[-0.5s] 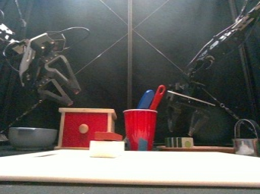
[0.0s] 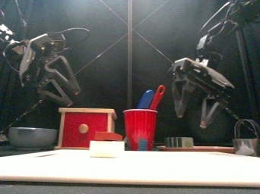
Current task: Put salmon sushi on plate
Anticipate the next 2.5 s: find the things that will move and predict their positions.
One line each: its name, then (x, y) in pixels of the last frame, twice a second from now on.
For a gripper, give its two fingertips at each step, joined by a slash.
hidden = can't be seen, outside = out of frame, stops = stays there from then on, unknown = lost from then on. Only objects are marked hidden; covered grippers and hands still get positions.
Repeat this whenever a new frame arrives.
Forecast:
salmon sushi toy: (107, 145) (107, 145) (107, 145) (139, 129) (172, 112) (198, 99)
left gripper: (77, 93)/(70, 104) (77, 93)/(70, 104) (72, 98)/(64, 109) stops
right gripper: (180, 117)/(203, 127) (127, 122)/(160, 137) (89, 133)/(128, 145) (125, 122)/(157, 129) (161, 110)/(186, 113) (190, 101)/(208, 100)

